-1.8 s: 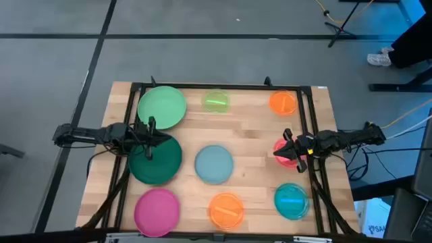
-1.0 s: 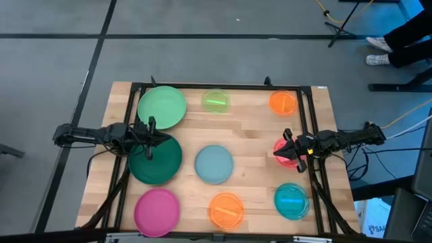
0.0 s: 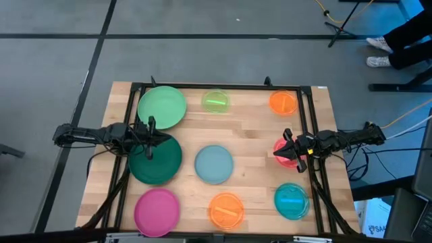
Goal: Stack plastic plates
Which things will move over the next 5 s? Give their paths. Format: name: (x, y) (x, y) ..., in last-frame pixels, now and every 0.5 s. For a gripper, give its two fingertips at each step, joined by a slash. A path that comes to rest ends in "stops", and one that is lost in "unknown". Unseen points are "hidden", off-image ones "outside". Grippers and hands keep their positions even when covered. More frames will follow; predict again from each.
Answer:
robot's left gripper: (172, 136)/(172, 137) (167, 122)/(167, 122) (170, 123)/(170, 124) (181, 127)/(181, 127) (181, 121)/(181, 122) (182, 122)/(184, 128) (177, 131)/(178, 137) (177, 133)/(177, 139) (174, 134)/(174, 140) stops
robot's right gripper: (274, 154)/(274, 154) (274, 146)/(274, 145) (274, 137)/(273, 137) (276, 134)/(276, 134) (279, 131)/(279, 131) (281, 133)/(281, 133) (287, 128)/(287, 128) (283, 133)/(283, 133) (263, 130)/(263, 129) (258, 132)/(258, 132) (258, 132)/(258, 132)

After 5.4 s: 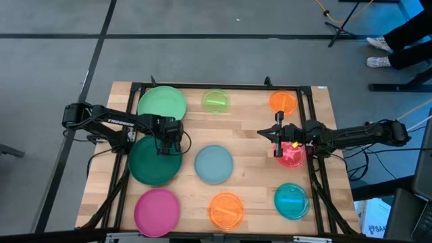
dark green plate: (155, 160) (168, 164) (174, 161) (179, 154) (180, 148) (178, 150) (179, 150) (180, 150) (179, 149) (179, 143) (179, 134)
light blue plate: (214, 164) (214, 164) (217, 164) (220, 164) (221, 165) stops
robot's left gripper: (174, 137)/(173, 143) (174, 138)/(174, 141) (177, 137)/(176, 138) (181, 128)/(181, 129) (175, 109)/(175, 110) (182, 126)/(182, 129) (194, 160)/(194, 165) (188, 171)/(189, 175) (190, 169)/(190, 174) (187, 166)/(188, 169) (187, 169)/(187, 169)

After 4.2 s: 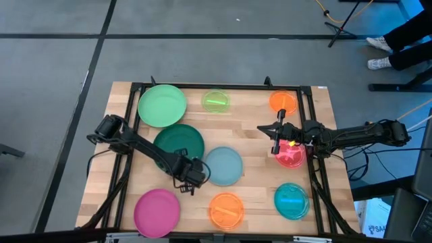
dark green plate: (179, 148) (179, 140) (179, 131) (174, 118) (163, 105) stops
robot's left gripper: (188, 168)/(189, 172) (187, 167)/(187, 168) (187, 165)/(187, 165) (179, 143)/(179, 144) (169, 124)/(169, 124) (169, 120)/(169, 121) (170, 119)/(170, 121) (174, 124)/(176, 128) (191, 142)/(192, 147) (208, 151)/(209, 155) (208, 148)/(211, 152)

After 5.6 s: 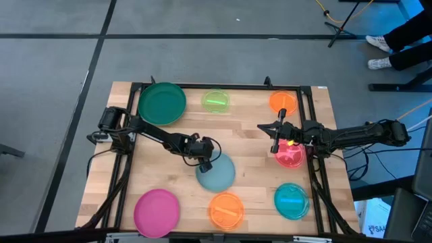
light blue plate: (215, 171) (213, 166) (203, 147) (184, 119) (168, 100) (163, 103) stops
robot's left gripper: (209, 153)/(209, 154) (209, 149)/(209, 149) (195, 127)/(196, 127) (172, 97)/(172, 97) (152, 85)/(153, 85) (150, 92)/(150, 93) (148, 91)/(151, 93) (169, 102)/(171, 104) (181, 139)/(182, 143) (175, 163)/(175, 167) (170, 179)/(170, 183)

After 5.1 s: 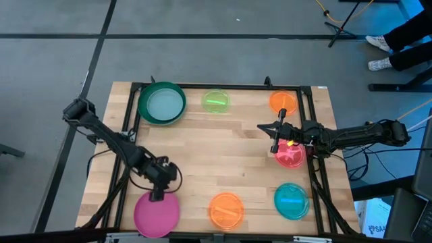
magenta plate: (157, 213) (157, 213) (157, 212) (165, 210) (176, 196) (184, 161) (180, 119) (169, 99) (164, 100) (162, 104) (163, 105)
robot's left gripper: (169, 183)/(169, 187) (167, 187)/(166, 190) (166, 188)/(165, 191) (167, 189)/(167, 189) (175, 175)/(175, 175) (177, 143)/(177, 144) (166, 103)/(166, 104) (152, 88)/(152, 88) (149, 91)/(149, 91) (148, 91)/(151, 93) (183, 110)/(185, 112)

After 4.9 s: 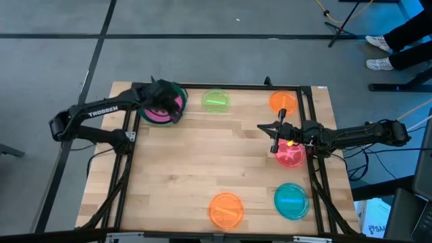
dark green plate: (163, 103) (162, 103) (162, 103) (162, 103) (162, 103) (162, 103) (162, 103) (170, 105) (182, 114) (193, 124) (203, 133)
light green plate: (163, 105) (162, 105) (162, 105) (162, 105) (162, 105) (162, 104) (162, 104) (170, 106) (182, 116) (193, 126) (203, 134)
magenta plate: (163, 105) (163, 105) (163, 105) (163, 105) (163, 105) (161, 104) (159, 103) (167, 105) (178, 115) (189, 122) (200, 127)
robot's left gripper: (178, 106)/(180, 108) (185, 120)/(187, 122) (185, 117)/(187, 120) (187, 114)/(190, 117) (183, 110)/(185, 112) (181, 113)/(183, 116) (181, 114)/(182, 115) (185, 120)/(186, 121) (192, 135)/(193, 136) (202, 149)/(202, 150) (208, 154)/(208, 155)

